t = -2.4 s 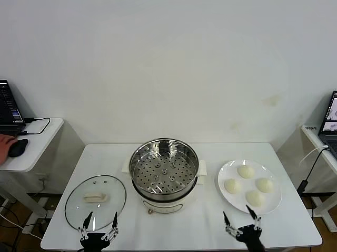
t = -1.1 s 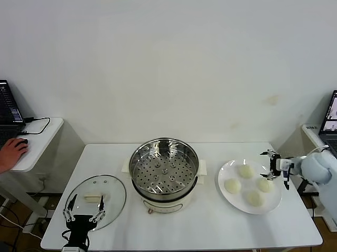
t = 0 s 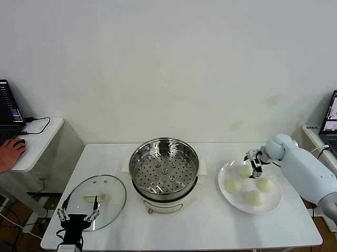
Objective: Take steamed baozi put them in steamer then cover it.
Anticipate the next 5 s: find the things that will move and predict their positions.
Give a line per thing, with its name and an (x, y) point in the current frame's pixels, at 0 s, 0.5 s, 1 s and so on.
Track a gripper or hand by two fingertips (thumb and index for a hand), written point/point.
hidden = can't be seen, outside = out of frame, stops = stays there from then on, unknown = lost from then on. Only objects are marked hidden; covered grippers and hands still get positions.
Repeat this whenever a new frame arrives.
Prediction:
white baozi: (246, 171) (246, 171) (247, 167) (240, 148) (217, 140) (186, 146) (162, 152) (162, 157) stops
robot's left gripper: (72, 193)/(98, 195) (71, 193)/(98, 195) (70, 192)/(96, 194) (75, 193)/(101, 194) (75, 194)/(101, 195) (73, 194)/(99, 194) (72, 193)/(98, 194) (72, 192)/(98, 193) (71, 190)/(97, 190) (69, 187)/(96, 188) (68, 187)/(94, 188)
robot's right gripper: (244, 163)/(248, 179) (244, 165)/(248, 178) (245, 162)/(249, 173) (236, 135)/(239, 148) (190, 123)/(196, 136) (158, 143)/(169, 153) (155, 152)/(168, 158) (152, 153)/(170, 159) (169, 136)/(184, 150) (220, 143)/(229, 162) (234, 168)/(241, 187)

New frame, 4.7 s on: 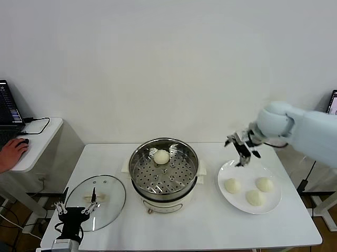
white baozi: (233, 186) (233, 186) (233, 186) (234, 183) (234, 175) (224, 148) (175, 148) (155, 161) (145, 169) stops
robot's left gripper: (69, 186)/(96, 187) (66, 188)/(93, 189) (64, 188)/(91, 189) (64, 189)/(91, 189) (65, 188)/(91, 188) (66, 184)/(92, 185) (62, 184)/(89, 184) stops
robot's right gripper: (229, 155)/(237, 174) (235, 171)/(242, 190) (232, 178)/(238, 196) (231, 180)/(235, 193) (237, 168)/(241, 180) (213, 139)/(215, 152) (168, 145)/(170, 159) (148, 159)/(149, 173) (144, 161)/(145, 178) (167, 148)/(172, 168) (223, 155)/(232, 175)

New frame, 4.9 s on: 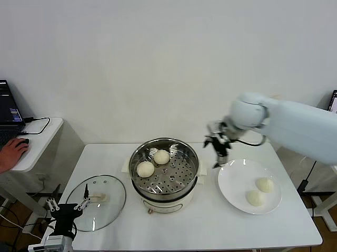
white baozi: (255, 198) (255, 198) (255, 198) (256, 198) (257, 197) (258, 193) (251, 164) (213, 164) (175, 163) (162, 175) (162, 183)
human hand: (9, 141)/(25, 139) (6, 137)/(17, 134) (0, 131)/(4, 127) outside outside outside outside outside outside outside outside
robot's right gripper: (213, 152)/(221, 172) (249, 172)/(258, 192) (259, 185)/(267, 206) (256, 188)/(262, 207) (255, 191)/(259, 205) (256, 187)/(260, 199) (248, 155)/(251, 167) (204, 136)/(209, 149) (167, 157)/(175, 168) (156, 175)/(168, 182) (154, 179)/(172, 187)

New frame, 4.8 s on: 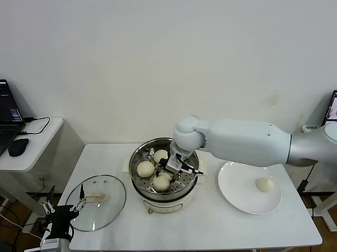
white baozi: (265, 185) (265, 185) (265, 185) (265, 185) (265, 185) (265, 185) (265, 185) (266, 183) (243, 160) (218, 144) (190, 157)
robot's right gripper: (156, 179)/(169, 186) (160, 167)/(179, 179) (207, 146)/(218, 165) (249, 161)/(257, 181) (269, 174)/(274, 193) (268, 177)/(271, 194) (266, 179)/(269, 193) (267, 177)/(269, 189) (259, 152)/(260, 164) (213, 138)/(214, 150) (185, 152)/(185, 165)

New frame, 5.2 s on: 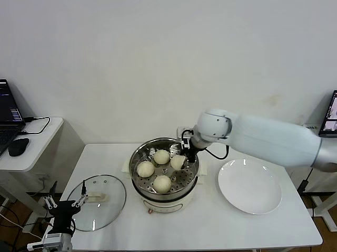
human hand: outside (6, 138)/(21, 137) (8, 141)/(24, 139) (8, 141)/(23, 140) (8, 141)/(23, 140) (8, 141)/(23, 140) (8, 141)/(23, 140) (6, 142)/(20, 140) (4, 141)/(18, 139) (3, 141)/(16, 138) (1, 142)/(11, 138)
robot's left gripper: (58, 180)/(85, 180) (58, 180)/(85, 179) (56, 180)/(84, 179) (58, 182)/(85, 181) (62, 186)/(88, 186) (60, 189)/(82, 198) (74, 192)/(83, 204) (84, 186)/(89, 199) (90, 180)/(94, 192) (94, 177)/(97, 187) (95, 183)/(96, 186)
robot's right gripper: (180, 157)/(181, 170) (179, 159)/(180, 171) (179, 147)/(180, 167) (190, 134)/(182, 153) (217, 131)/(199, 144) (274, 165)/(250, 167) (298, 185)/(273, 182) (303, 193)/(277, 190) (303, 196)/(277, 193) (301, 198)/(275, 194) (299, 197)/(273, 194)

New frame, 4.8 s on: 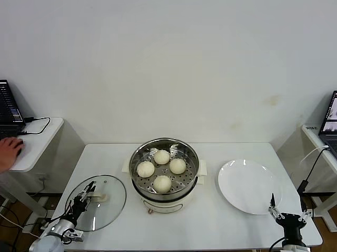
glass lid with cream handle: (96, 203) (92, 201) (86, 184) (95, 170) (127, 163) (151, 162) (162, 164) stops
human hand: (2, 141)/(15, 138) (0, 143)/(6, 139) (0, 143)/(5, 140) (0, 143)/(5, 140) (0, 143)/(5, 140) (0, 143)/(6, 140) (0, 143)/(6, 140) (0, 143)/(6, 139) (0, 143)/(6, 139) (0, 140)/(6, 137) (5, 141)/(19, 139)
robot's left gripper: (95, 181)/(97, 187) (93, 182)/(93, 183) (78, 168)/(79, 169) (88, 145)/(89, 146) (125, 138)/(126, 140) (154, 138)/(155, 140) (164, 141)/(164, 143) (166, 143)/(166, 145) (166, 143)/(167, 146) (162, 140)/(165, 153) (145, 154)/(161, 171)
robot's right gripper: (300, 198)/(274, 194) (295, 195)/(270, 192) (290, 191)/(265, 190) (283, 191)/(258, 191) (278, 192)/(254, 192) (274, 193)/(250, 193) (273, 194)/(249, 194) (272, 194)/(248, 194) stops

